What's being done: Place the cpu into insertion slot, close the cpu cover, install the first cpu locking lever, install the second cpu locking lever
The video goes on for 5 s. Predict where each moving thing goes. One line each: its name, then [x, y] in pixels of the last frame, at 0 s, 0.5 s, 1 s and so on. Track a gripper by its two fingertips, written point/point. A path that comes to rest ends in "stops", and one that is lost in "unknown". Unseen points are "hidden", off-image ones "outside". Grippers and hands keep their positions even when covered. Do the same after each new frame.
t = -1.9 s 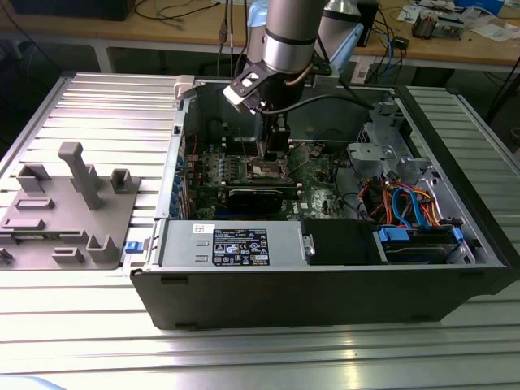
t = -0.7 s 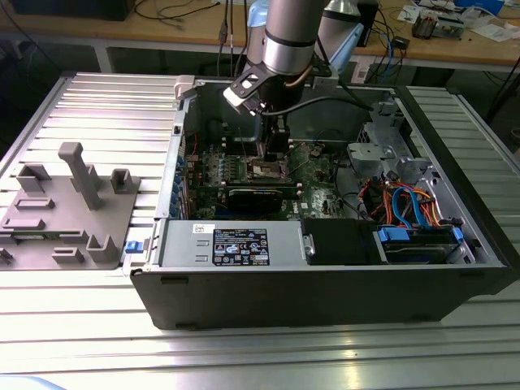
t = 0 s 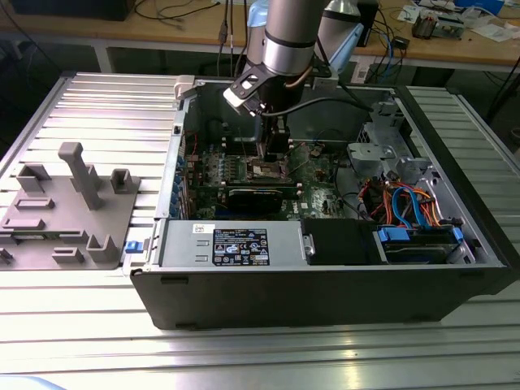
square CPU chip: [268, 155] [268, 157] [267, 159] [267, 160] [267, 162] [267, 163] stops
gripper: [269, 159]/[266, 144] [268, 162]/[266, 146] [268, 162]/[265, 147] [268, 163]/[265, 148] [268, 163]/[265, 148] [268, 164]/[265, 149] [267, 169]/[264, 154] stops

